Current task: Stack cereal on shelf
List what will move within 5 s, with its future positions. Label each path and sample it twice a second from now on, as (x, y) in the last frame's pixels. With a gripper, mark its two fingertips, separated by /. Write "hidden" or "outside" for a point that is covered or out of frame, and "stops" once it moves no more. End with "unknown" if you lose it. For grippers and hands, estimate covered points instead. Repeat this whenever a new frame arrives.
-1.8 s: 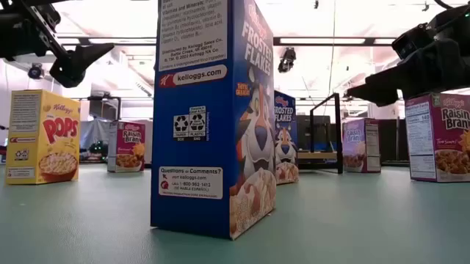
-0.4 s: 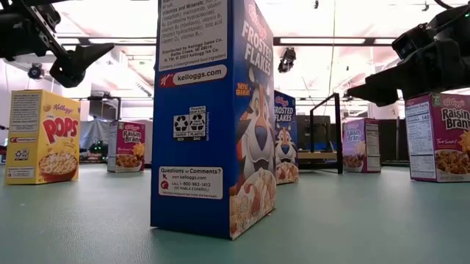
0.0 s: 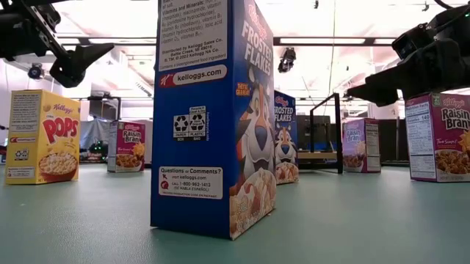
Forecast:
robot's right gripper: (366, 93)/(348, 103) (366, 93)/(348, 103) (366, 93)/(348, 103) (366, 92)/(348, 103) (362, 95)/(348, 107) (349, 107)/(349, 109) (345, 87)/(348, 92) (356, 79)/(358, 81) (347, 83)/(360, 89) (357, 89)/(376, 95) (351, 96)/(371, 100)

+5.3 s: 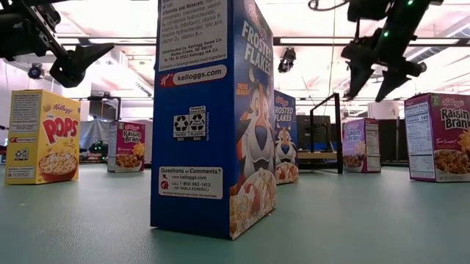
purple Raisin Bran box: (361, 145) (361, 145) (361, 145) (361, 145) (361, 145) (362, 145) (363, 145) (366, 143) (374, 134) (372, 122) (355, 106)
robot's right gripper: (351, 100)/(376, 103) (350, 118)/(378, 121) (347, 126)/(374, 127) (347, 126)/(374, 126) (349, 124)/(371, 126) (354, 128)/(379, 129) (362, 129)/(373, 129) (372, 130)/(384, 131) (374, 119)/(385, 121) (378, 106)/(389, 109) (364, 86)/(373, 91)

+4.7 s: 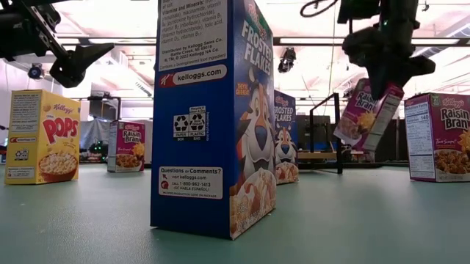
purple Raisin Bran box: (369, 115) (343, 98) (316, 93) (310, 100) (307, 107) (304, 113) (302, 120) (300, 121) (298, 123) stops
robot's right gripper: (376, 98)/(386, 102) (351, 82)/(359, 88) (323, 80)/(326, 84) (319, 91)/(318, 92) (313, 96)/(310, 97) (313, 109)/(309, 109) (311, 116)/(306, 116) (308, 112)/(302, 112) (312, 111)/(305, 111) (308, 105)/(302, 106) (304, 92)/(304, 94)

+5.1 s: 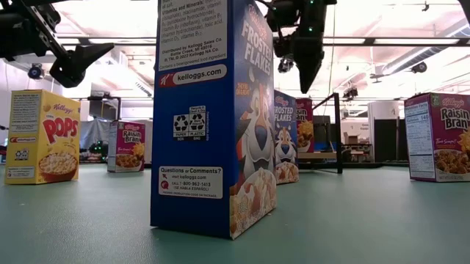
robot's right gripper: (302, 91)/(304, 93) (304, 89)/(321, 90) (295, 83)/(311, 88) (283, 82)/(299, 88) (283, 84)/(298, 89) (281, 85)/(297, 90) (277, 95)/(304, 99) (273, 89)/(300, 95) (284, 93)/(312, 95) (280, 102)/(309, 103) (276, 99)/(309, 101)

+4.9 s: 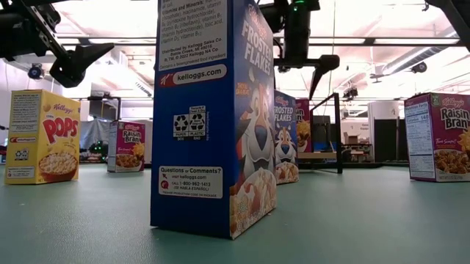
robot's right gripper: (276, 99)/(309, 101) (275, 108)/(308, 109) (273, 110)/(305, 111) (277, 111)/(301, 111) (279, 110)/(302, 110) (278, 111)/(300, 112) (276, 112)/(297, 114) (279, 115)/(300, 116) stops

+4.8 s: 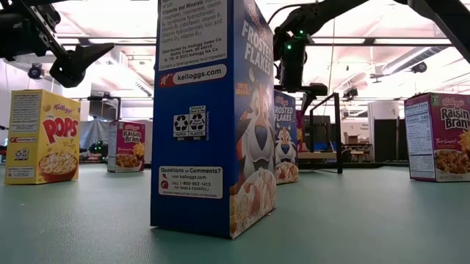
robot's right gripper: (277, 118)/(300, 119) (276, 118)/(301, 119) (274, 115)/(300, 117) (281, 108)/(309, 107) (281, 96)/(312, 99) (286, 70)/(311, 84) (271, 32)/(294, 65) (265, 49)/(289, 76) (268, 60)/(289, 82) (260, 82)/(286, 98) (254, 92)/(281, 107)

